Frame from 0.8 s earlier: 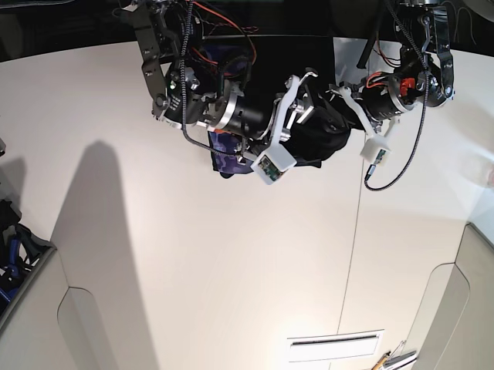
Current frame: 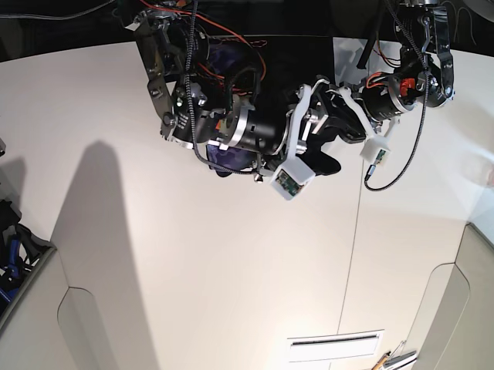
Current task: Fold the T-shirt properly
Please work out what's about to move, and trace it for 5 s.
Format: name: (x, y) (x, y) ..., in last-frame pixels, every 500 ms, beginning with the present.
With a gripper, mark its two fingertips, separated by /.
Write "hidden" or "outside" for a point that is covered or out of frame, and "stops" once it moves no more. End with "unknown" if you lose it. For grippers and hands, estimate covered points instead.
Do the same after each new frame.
black T-shirt with orange and purple print: (267, 103) (267, 103) (267, 103) (262, 109) (260, 120) (267, 123) (266, 123) (191, 142) (149, 144) (121, 140) (121, 140)
robot's left gripper: (327, 129)/(317, 124) (352, 158)/(343, 152) (265, 93)/(264, 92) (296, 90)/(295, 89) (304, 149)/(303, 149) (327, 196)/(326, 195) (373, 192)/(372, 192) (370, 184)/(369, 184) (369, 184)/(368, 183) (368, 186)/(367, 185) (420, 135)/(419, 135)
robot's right gripper: (365, 142)/(342, 169) (297, 194)/(297, 194) (261, 177)/(261, 177) (240, 153)/(240, 153) (226, 123)/(226, 123) (251, 159)/(251, 159) (259, 124)/(259, 124) (168, 142)/(168, 142) (114, 125)/(114, 125) (102, 202)/(102, 202) (125, 127)/(125, 127)

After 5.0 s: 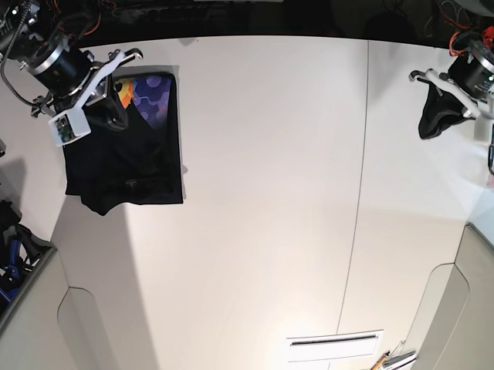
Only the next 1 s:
robot's left gripper: (420, 135)/(419, 135) (432, 3)/(431, 3) outside
robot's right gripper: (125, 127)/(125, 127) outside outside

